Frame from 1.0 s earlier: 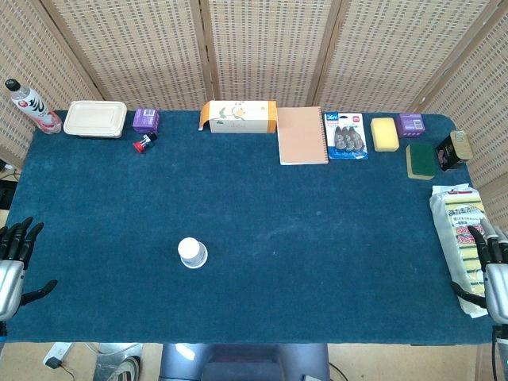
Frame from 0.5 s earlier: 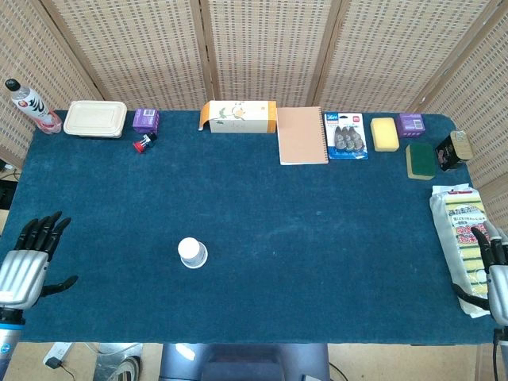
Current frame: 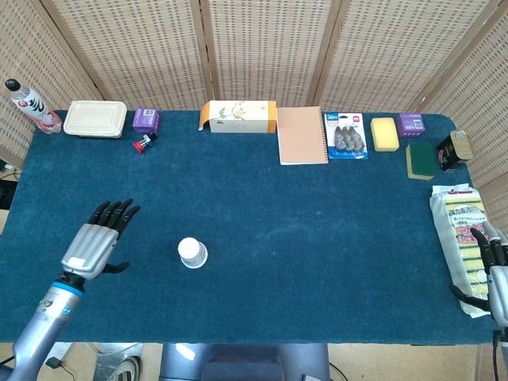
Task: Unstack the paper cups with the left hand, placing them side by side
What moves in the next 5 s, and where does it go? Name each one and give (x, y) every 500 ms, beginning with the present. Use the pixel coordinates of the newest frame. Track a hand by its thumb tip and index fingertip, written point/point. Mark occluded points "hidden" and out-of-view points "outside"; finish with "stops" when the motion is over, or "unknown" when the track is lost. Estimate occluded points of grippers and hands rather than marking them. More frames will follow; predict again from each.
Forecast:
white paper cup: (192, 252) (192, 252) (192, 252) (192, 252) (193, 251) (190, 249) (187, 248) (180, 247) (161, 239) (151, 245) (156, 249)
left robot hand: (129, 264)/(140, 207) (167, 265)/(186, 219) (178, 263)/(194, 225) (183, 262)/(197, 231) (184, 260)/(196, 233) (182, 257)/(193, 231) (179, 257)/(190, 231) (171, 257)/(183, 231) (151, 249)/(161, 222) (142, 254)/(150, 229) (147, 258)/(156, 233)

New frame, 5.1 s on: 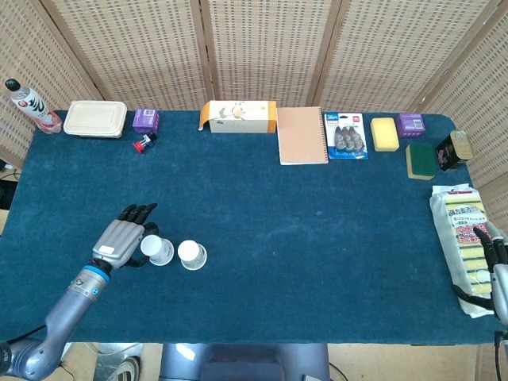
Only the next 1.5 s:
left robot hand: (148, 258)/(157, 233) (151, 260)/(162, 227) (140, 260)/(151, 209) (124, 256)/(127, 198)

